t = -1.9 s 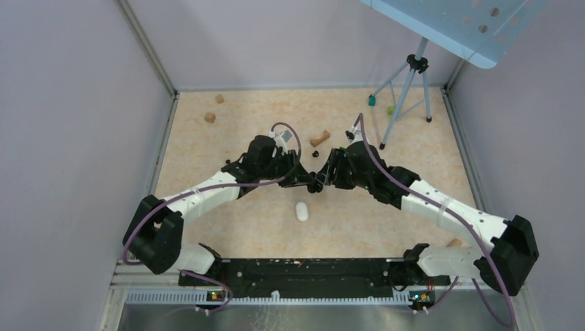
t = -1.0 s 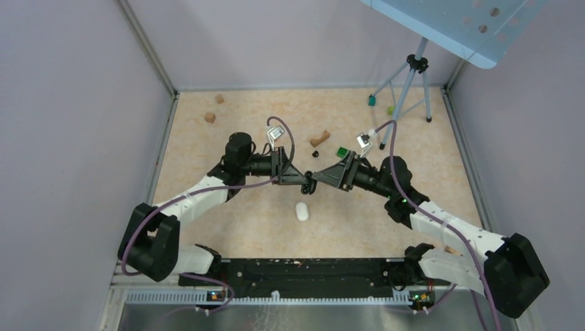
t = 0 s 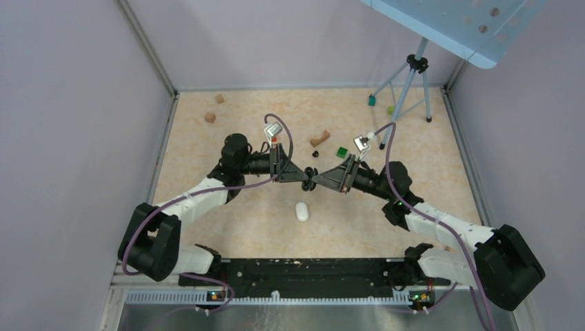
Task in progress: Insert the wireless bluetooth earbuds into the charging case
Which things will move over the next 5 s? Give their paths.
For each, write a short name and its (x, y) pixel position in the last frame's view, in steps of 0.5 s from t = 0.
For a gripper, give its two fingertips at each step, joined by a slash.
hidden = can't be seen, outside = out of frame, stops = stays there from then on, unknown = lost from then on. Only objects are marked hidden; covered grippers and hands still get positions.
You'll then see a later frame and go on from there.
black oval charging case: (310, 179) (310, 181) (326, 180) (328, 179) (321, 183) (321, 182) (332, 178) (340, 179) stops
robot's left gripper: (308, 178)/(309, 177) (299, 176)/(303, 172) (266, 157)/(278, 151) (240, 169)/(254, 165) (250, 170)/(260, 168) (247, 174)/(259, 172) (272, 151)/(284, 150) (305, 148)/(315, 149) (312, 152)/(319, 154) (312, 153)/(317, 155) (296, 175)/(302, 177)
robot's right gripper: (313, 177)/(313, 178) (313, 179)/(314, 179) (328, 178)/(330, 179) (330, 176)/(332, 177) (327, 178)/(329, 179) (318, 186)/(319, 186) (336, 174)/(338, 175) (342, 176)/(344, 177) stops

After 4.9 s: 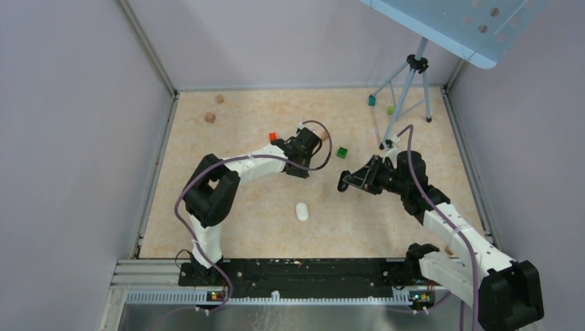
black oval charging case: (344, 181) (343, 181) (343, 181) (343, 182) (343, 182) (343, 184) (339, 184) (333, 178) (333, 169) (332, 165) (331, 164)
black earbud: hidden hidden (303, 170) (303, 170) (304, 170) (305, 169) (306, 166) (308, 163) (315, 171) (322, 170) (327, 170)
robot's left gripper: (297, 174)/(302, 175) (295, 172)/(302, 172) (288, 175)/(294, 173) (296, 174)/(301, 173) (300, 170)/(305, 168) (304, 168)/(306, 168) (307, 161)/(307, 161) (305, 165)/(305, 165) (315, 175)/(315, 175) (323, 175)/(323, 175) (326, 173)/(326, 173)
robot's right gripper: (345, 179)/(347, 180) (344, 179)/(346, 180) (344, 179)/(346, 180) (344, 179)/(346, 180) (345, 180)/(347, 182) (345, 180)/(347, 181) (339, 182)/(341, 182) (334, 177)/(336, 177) (335, 166)/(336, 166) stops

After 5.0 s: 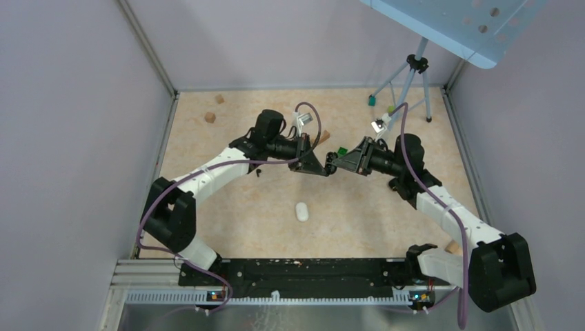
black oval charging case: (331, 164) (330, 165) (329, 165) (329, 166) (328, 166) (331, 171) (334, 174) stops
robot's left gripper: (326, 173)/(326, 173) (326, 171)/(326, 171) (324, 171)/(324, 171) (324, 172)/(326, 172) (322, 172)/(328, 171) (306, 161)/(316, 162) (274, 154)/(278, 154) (288, 142)/(291, 143) (281, 149)/(284, 149) (280, 152)/(284, 152) (283, 154)/(287, 155)
robot's right gripper: (332, 162)/(334, 163) (330, 164)/(332, 164) (330, 164)/(331, 165) (330, 165)/(331, 165) (329, 165)/(330, 165) (333, 170)/(335, 171) (336, 173)/(338, 174) stops

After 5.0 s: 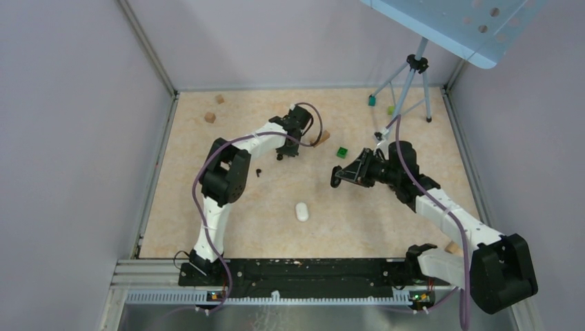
black oval charging case: (336, 176) (336, 176) (336, 176) (336, 176) (336, 176) (336, 176) (333, 177) (330, 175) (325, 176) stops
black earbud: (280, 157) (278, 159) (278, 160) (276, 161) (275, 161) (273, 161) (289, 153) (307, 171) (314, 166) (316, 168) (318, 170)
robot's left gripper: (283, 154)/(287, 155) (280, 153)/(285, 154) (279, 158)/(284, 159) (277, 158)/(281, 159) (275, 157)/(278, 158) (273, 158)/(273, 158) (287, 148)/(287, 148) (308, 171)/(308, 171) (313, 162)/(313, 162) (315, 166)/(315, 166) (317, 167)/(317, 167)
robot's right gripper: (337, 175)/(339, 176) (337, 174)/(339, 175) (337, 174)/(339, 175) (337, 174)/(339, 175) (337, 174)/(339, 175) (337, 173)/(339, 175) (335, 177)/(337, 178) (331, 174)/(332, 174) (327, 174)/(328, 175) (324, 177)/(325, 177) (323, 177)/(325, 178)

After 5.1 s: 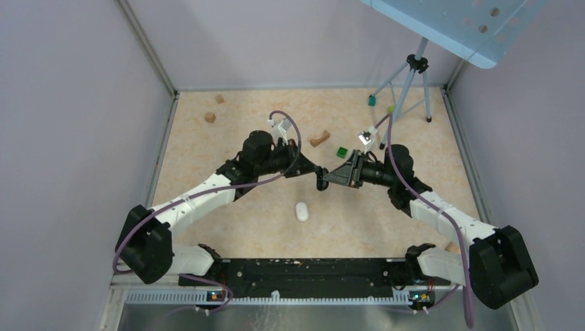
black oval charging case: (322, 179) (322, 179) (322, 179) (323, 178) (321, 178) (319, 176) (312, 171) (315, 176) (326, 186) (333, 187) (335, 187)
robot's left gripper: (318, 168)/(318, 168) (319, 171)/(319, 171) (319, 172)/(319, 172) (320, 170)/(320, 170) (320, 169)/(326, 169) (314, 165)/(324, 166) (295, 136)/(305, 136) (281, 134)/(290, 134) (284, 142)/(291, 142) (285, 155)/(291, 154) (282, 157)/(290, 155)
robot's right gripper: (324, 177)/(325, 178) (324, 177)/(325, 178) (324, 177)/(325, 178) (324, 177)/(325, 177) (324, 178)/(325, 178) (324, 179)/(325, 179) (314, 169)/(316, 170) (315, 172)/(317, 173) (328, 186)/(330, 187) (335, 180)/(345, 185) (378, 183)/(396, 192)

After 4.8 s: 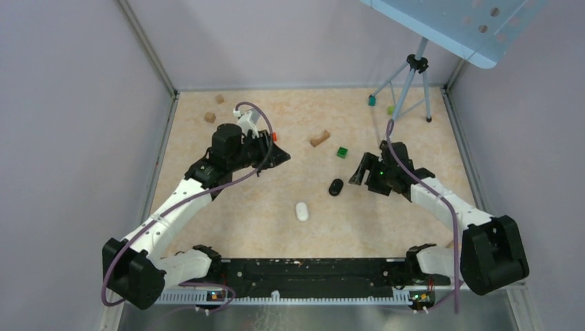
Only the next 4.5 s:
black rounded charging case: hidden (394, 185) (393, 184) (389, 184) (343, 184) (324, 178) (320, 169) (318, 170) stops
robot's left gripper: (283, 157)/(289, 156) (279, 157)/(290, 155) (276, 159)/(288, 157) (275, 159)/(289, 158) (291, 174)/(303, 169) (290, 166)/(303, 163) (300, 183)/(314, 185) (308, 174)/(320, 175) stops
robot's right gripper: (352, 181)/(368, 187) (393, 186)/(411, 198) (389, 182)/(405, 191) (386, 182)/(395, 187) (334, 183)/(342, 185) (318, 176)/(326, 180) (315, 166)/(321, 172) (314, 168)/(319, 176) stops

